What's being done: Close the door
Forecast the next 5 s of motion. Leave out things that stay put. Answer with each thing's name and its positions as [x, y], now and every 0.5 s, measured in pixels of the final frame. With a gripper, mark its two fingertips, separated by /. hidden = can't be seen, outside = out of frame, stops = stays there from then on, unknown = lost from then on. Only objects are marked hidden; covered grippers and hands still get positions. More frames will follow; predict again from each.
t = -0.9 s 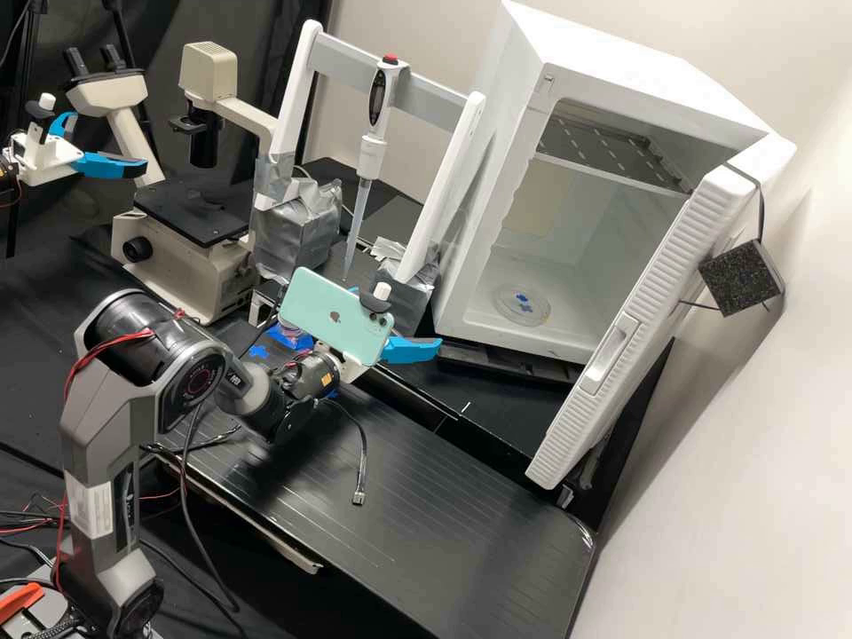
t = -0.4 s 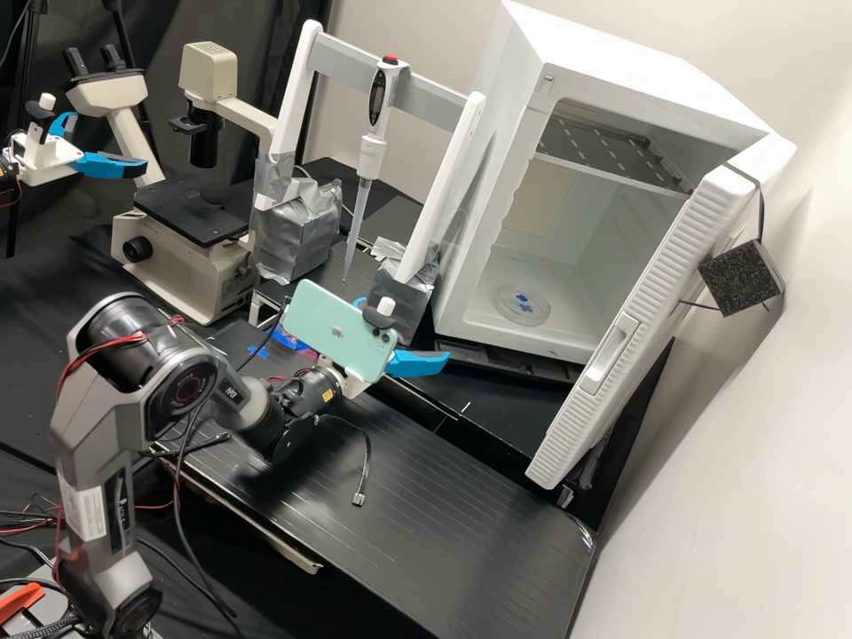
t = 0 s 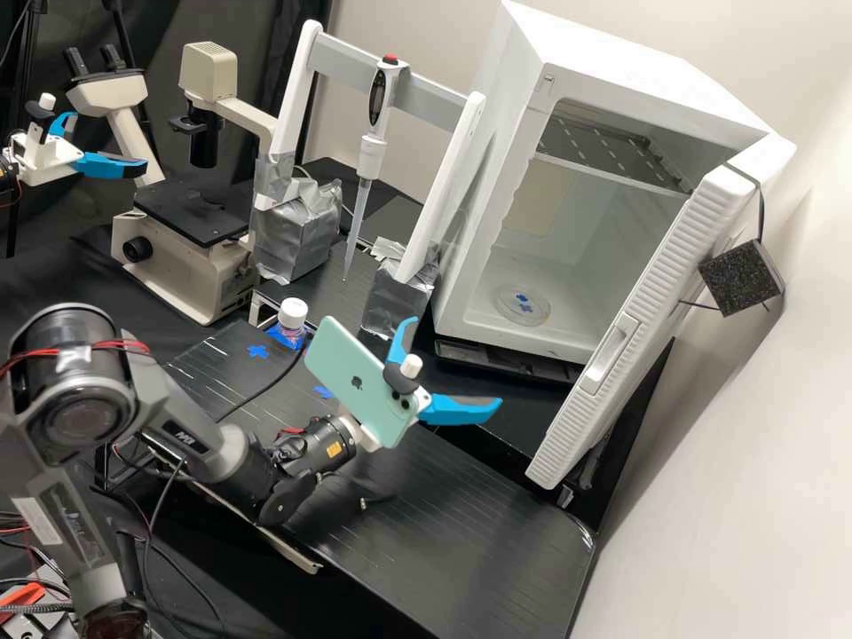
white incubator door: [662, 306] [662, 306] [662, 306] [652, 296] [637, 280] [623, 261] [620, 257] [625, 264] [631, 271] [632, 271] [617, 244]
robot's right gripper: [494, 408]/[399, 317] [579, 495]/[498, 358] [612, 481]/[527, 358] [603, 451]/[514, 336] [556, 414]/[460, 307] [496, 349]/[385, 263] [473, 317]/[355, 250] [516, 401]/[413, 291] [582, 431]/[498, 318] [537, 379]/[438, 286] [508, 331]/[400, 257]

